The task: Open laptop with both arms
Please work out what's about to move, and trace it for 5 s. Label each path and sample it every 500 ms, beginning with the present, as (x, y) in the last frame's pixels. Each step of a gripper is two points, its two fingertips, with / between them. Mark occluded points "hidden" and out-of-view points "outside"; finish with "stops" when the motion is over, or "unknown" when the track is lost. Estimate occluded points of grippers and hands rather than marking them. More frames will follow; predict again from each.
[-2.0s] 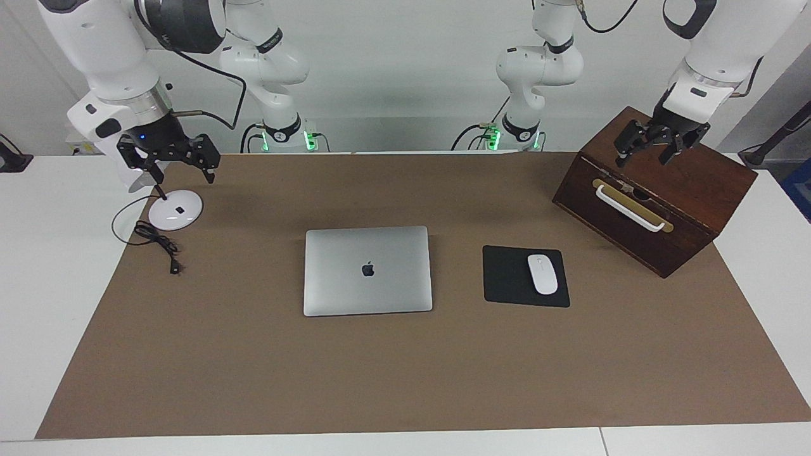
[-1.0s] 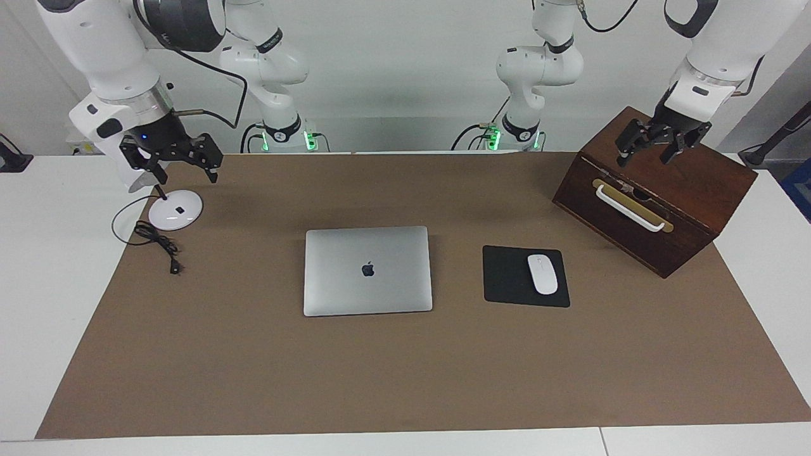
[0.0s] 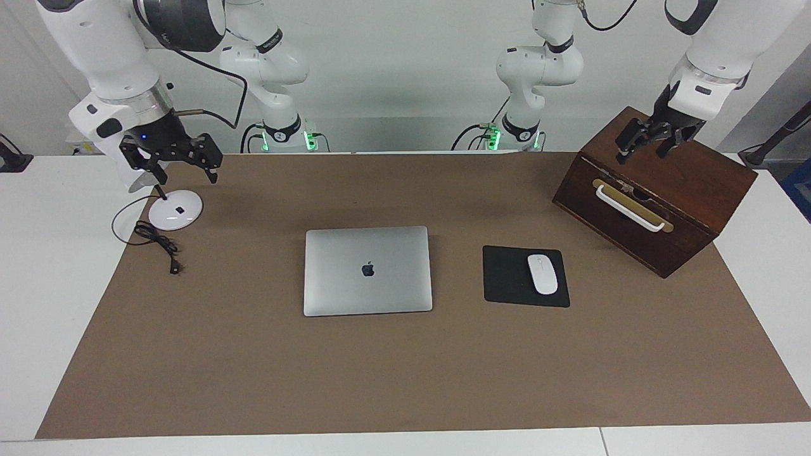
robot's left gripper: (622, 160)/(659, 154) (630, 165)/(641, 162) (645, 170)/(646, 170) (653, 188)/(653, 188) (637, 200)/(637, 200) (575, 203)/(576, 203) (529, 196)/(529, 196) (504, 201)/(505, 201) (478, 203)/(478, 204) (448, 209)/(448, 210) (430, 212)/(430, 212)
robot's right gripper: (166, 181)/(213, 180) (170, 181)/(216, 180) (173, 181)/(218, 180) (173, 186)/(219, 184) (188, 222)/(239, 217) (227, 233)/(276, 224) (258, 222)/(303, 213) (290, 210)/(329, 200) (317, 205)/(352, 193) (356, 194)/(379, 185) (362, 198)/(378, 195)

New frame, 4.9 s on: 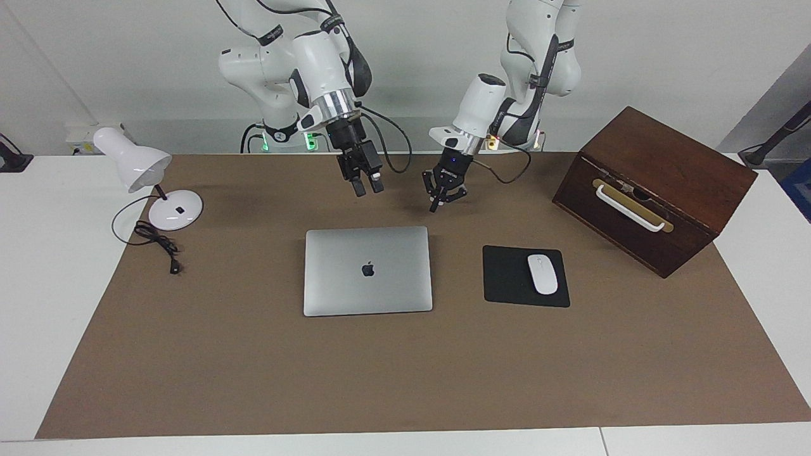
robot's left gripper: (432, 212)/(432, 212) (418, 206)/(419, 207) (412, 210)/(412, 210) (411, 215)/(411, 215) (415, 227)/(415, 227) (417, 237)/(417, 237) (420, 245)/(420, 245) stops
robot's right gripper: (363, 196)/(379, 192) (364, 213)/(379, 212) (365, 224)/(378, 226) (363, 228)/(377, 231) (364, 230)/(377, 233) (364, 232)/(378, 235) (364, 233)/(378, 237) (366, 231)/(379, 234) stops

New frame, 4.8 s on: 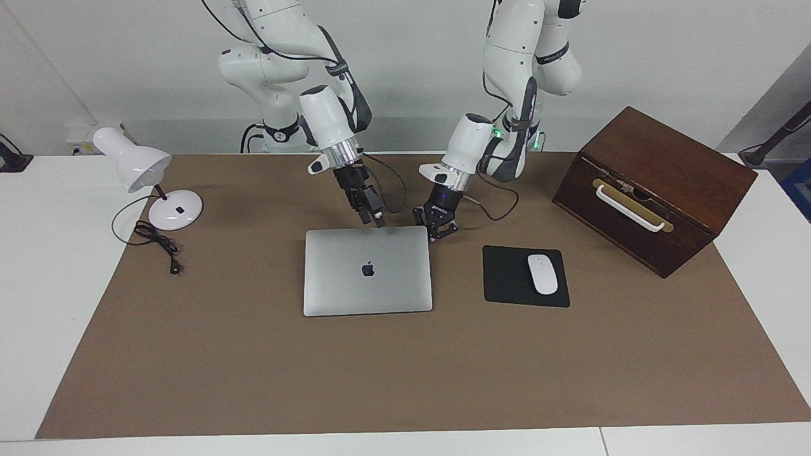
robot's right gripper: (368, 224)/(381, 227) (364, 229)/(377, 232) (368, 232)/(382, 235) (371, 239)/(386, 244) (375, 245)/(390, 251) (373, 247)/(388, 253) (372, 248)/(389, 258) (366, 249)/(384, 262) (352, 259)/(372, 273) (337, 269)/(358, 284) (329, 275)/(351, 290)

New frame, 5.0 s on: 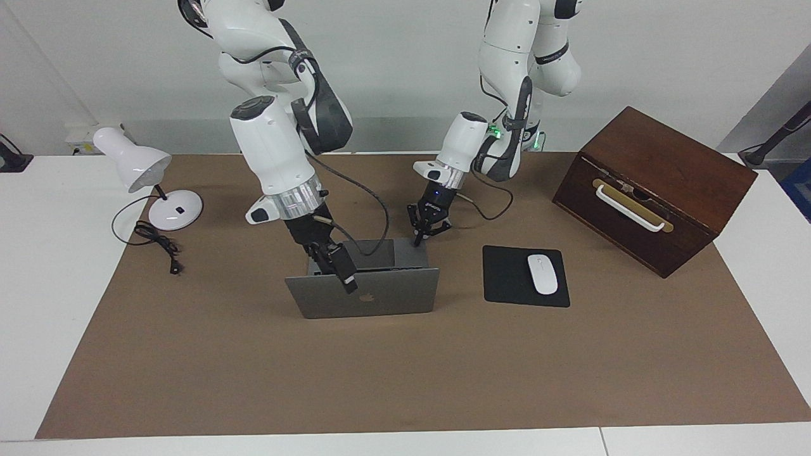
robot's left gripper: (417, 245)/(417, 246) (417, 245)/(417, 246) (417, 245)/(417, 246) (421, 249)/(421, 249) (429, 257)/(429, 257) (436, 251)/(436, 251) (456, 243)/(457, 243) (503, 227)/(503, 227) (568, 205)/(569, 205) (628, 188)/(628, 188) (640, 183)/(659, 185)
robot's right gripper: (329, 275)/(351, 290) (314, 276)/(338, 291) (290, 254)/(317, 269) (243, 241)/(276, 252) (207, 236)/(246, 242) (169, 212)/(213, 215) (137, 202)/(180, 206) (156, 203)/(198, 207) stops

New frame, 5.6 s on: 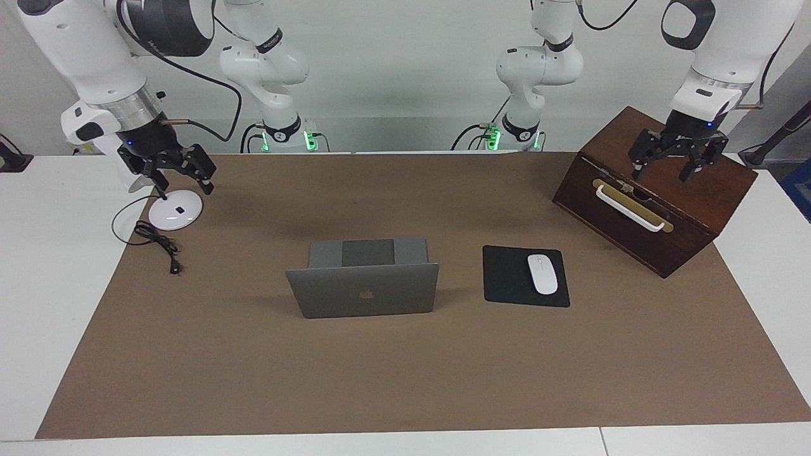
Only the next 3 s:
robot's left gripper: (638, 177)/(682, 178) (623, 181)/(668, 180) (624, 172)/(668, 172) (619, 176)/(661, 174) stops
robot's right gripper: (166, 188)/(208, 191) (155, 188)/(198, 192) (152, 187)/(196, 191) (151, 182)/(195, 187) stops

